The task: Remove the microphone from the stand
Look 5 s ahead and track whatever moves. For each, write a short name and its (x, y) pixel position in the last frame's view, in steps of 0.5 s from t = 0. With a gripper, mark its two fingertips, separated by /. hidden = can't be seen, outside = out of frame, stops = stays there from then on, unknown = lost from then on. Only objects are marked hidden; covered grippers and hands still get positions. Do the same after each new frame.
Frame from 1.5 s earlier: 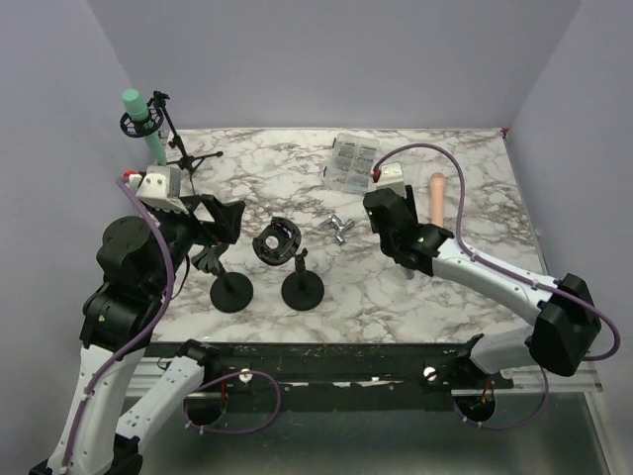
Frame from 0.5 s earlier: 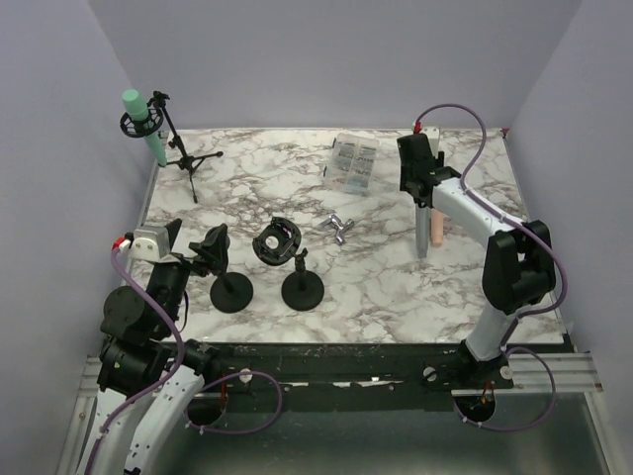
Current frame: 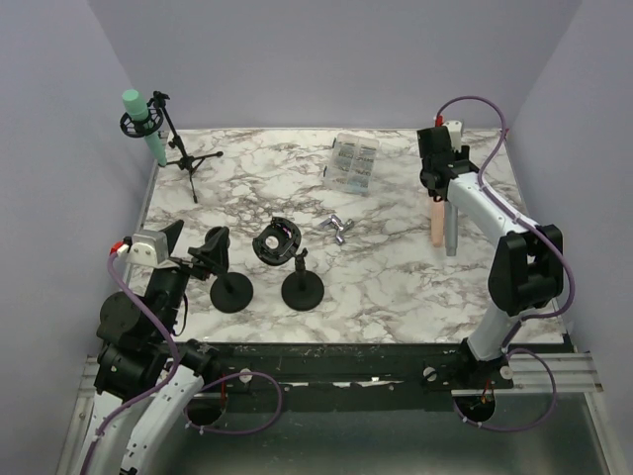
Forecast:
silver microphone: (450, 216) (456, 215) (463, 214) (467, 213) (466, 212) (466, 212) (466, 212) (466, 212) (466, 212) (466, 212) hidden
robot's left gripper: (184, 220)/(226, 226) (187, 220)/(229, 228) (188, 220)/(230, 228) (192, 219)/(234, 227) (192, 218)/(234, 226) (192, 218)/(234, 226) (193, 218)/(235, 226) (195, 217)/(237, 224) (194, 219)/(237, 224) (180, 204)/(225, 203) (150, 146)/(192, 131)
robot's right gripper: (444, 179)/(464, 179) (457, 178)/(475, 178) (455, 187)/(473, 187) (459, 189)/(476, 190) (456, 189)/(473, 190) (454, 188)/(474, 190) (452, 188)/(476, 191) (459, 179)/(486, 184) (426, 167)/(455, 174) (392, 176)/(416, 180) (373, 177)/(395, 178)

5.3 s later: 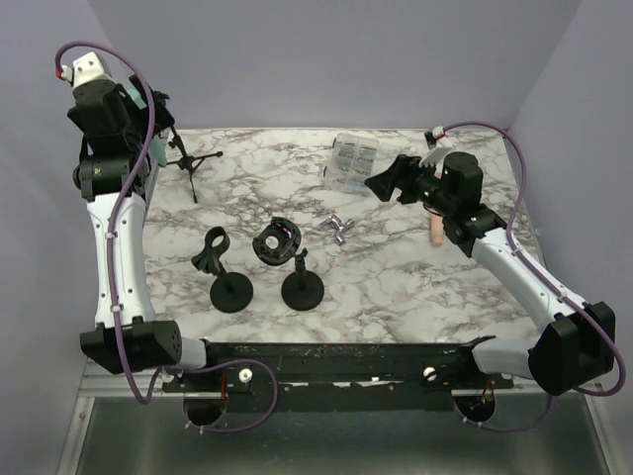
green microphone: (144, 127) (144, 127) (144, 127) (145, 129) (160, 143) (178, 153) (184, 152) (192, 152) (175, 145) (215, 161) (272, 186)
black tripod stand with shock mount: (170, 142) (170, 142) (170, 142) (160, 149) (161, 175) (173, 188) (185, 188) (201, 193) (211, 196) stops
robot's left gripper: (121, 125)/(159, 105) (117, 113)/(153, 100) (126, 108)/(143, 103) (127, 115)/(146, 111) (141, 125)/(159, 118) (162, 134)/(178, 127) (160, 135)/(176, 126) (174, 137)/(192, 130) (148, 134)/(168, 125) (120, 162)/(140, 156) (245, 167)/(257, 173)
robot's right gripper: (368, 180)/(390, 179) (367, 182)/(389, 181) (366, 184)/(389, 183) (366, 184)/(389, 182) (366, 183)/(389, 182) (366, 183)/(388, 182) (366, 184)/(388, 182) (365, 183)/(388, 182) (365, 184)/(389, 182) (364, 187)/(388, 185) (352, 202)/(370, 199)

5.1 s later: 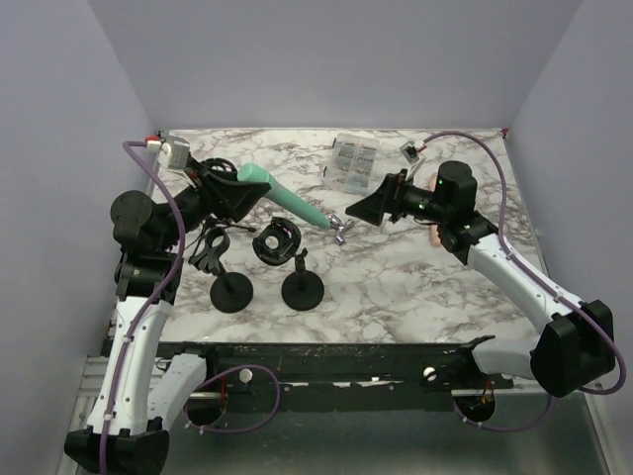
green microphone: (284, 197) (295, 217) (307, 236) (335, 207) (413, 164) (453, 169) (480, 186) (493, 199) (493, 203) stops
robot's left gripper: (258, 175)/(268, 182) (285, 204)/(289, 214) (291, 209)/(295, 219) (267, 198)/(288, 217) (237, 192)/(268, 209) (237, 194)/(268, 210) (245, 193)/(274, 209) (249, 193)/(276, 208) stops
robot's right gripper: (346, 210)/(360, 204) (310, 253)/(311, 232) (306, 250)/(307, 241) (319, 221)/(328, 212) (411, 166)/(427, 161) (459, 175)/(473, 172) (485, 181)/(499, 178) (488, 209)/(501, 207) stops

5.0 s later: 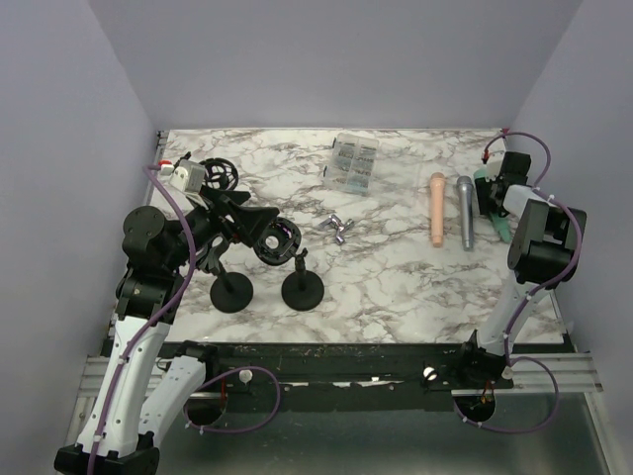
green microphone: (493, 205) (497, 205) hidden hidden hidden hidden (515, 203) stops
robot's left gripper: (250, 193)/(277, 208) (250, 194)/(277, 208) (254, 194)/(280, 207) (254, 194)/(280, 206) (253, 194)/(279, 207) (253, 194)/(279, 208) (237, 191)/(268, 202) (203, 202)/(240, 201) (161, 188)/(196, 171) (191, 225)/(208, 207) (204, 213)/(211, 201)
robot's right gripper: (484, 210)/(502, 207) (494, 197)/(514, 196) (460, 180)/(491, 182) (454, 168)/(490, 170) (456, 168)/(492, 173) (454, 156)/(489, 164) (398, 140)/(422, 151) (309, 179)/(333, 176) (344, 177)/(376, 167) (347, 179)/(380, 168) (350, 179)/(385, 167)

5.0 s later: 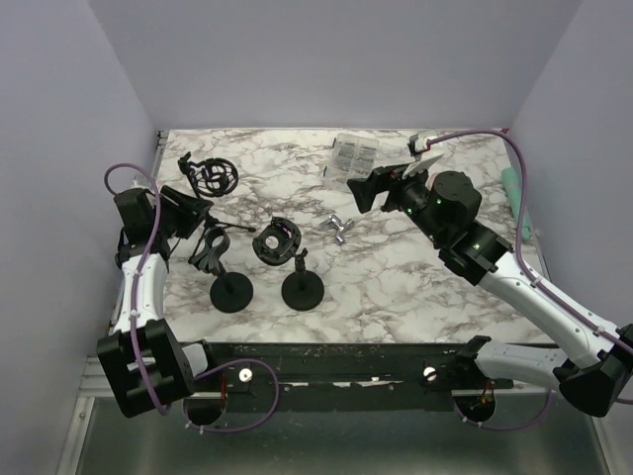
black tripod stand with shock mount: (213, 197) (213, 197) (213, 195) (214, 193) (216, 192) (217, 192) (217, 192) (217, 191) (221, 188) (228, 185) (224, 187)
robot's left gripper: (204, 213)/(210, 201) (202, 211)/(208, 198) (205, 206)/(208, 201) (208, 203)/(209, 198) (211, 200)/(211, 196) (202, 203)/(211, 183) (209, 208)/(220, 193) (215, 202)/(219, 197) (221, 197)/(223, 192) (229, 191)/(228, 187) (215, 196)/(225, 173)

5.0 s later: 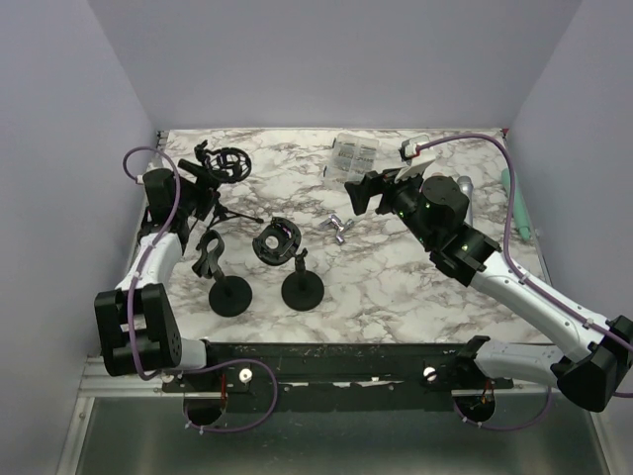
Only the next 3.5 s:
robot's left gripper: (215, 196)/(225, 173) (210, 214)/(226, 192) (212, 209)/(221, 197) (218, 204)/(224, 192) (199, 213)/(212, 192) (183, 205)/(200, 183) (212, 161)/(243, 160) (218, 188)/(251, 211)
robot's right gripper: (347, 182)/(383, 170) (347, 182)/(383, 170) (347, 182)/(383, 170) (347, 182)/(383, 170) (347, 182)/(383, 170) (347, 182)/(383, 170) (352, 177)/(389, 169) (444, 170)/(479, 175)

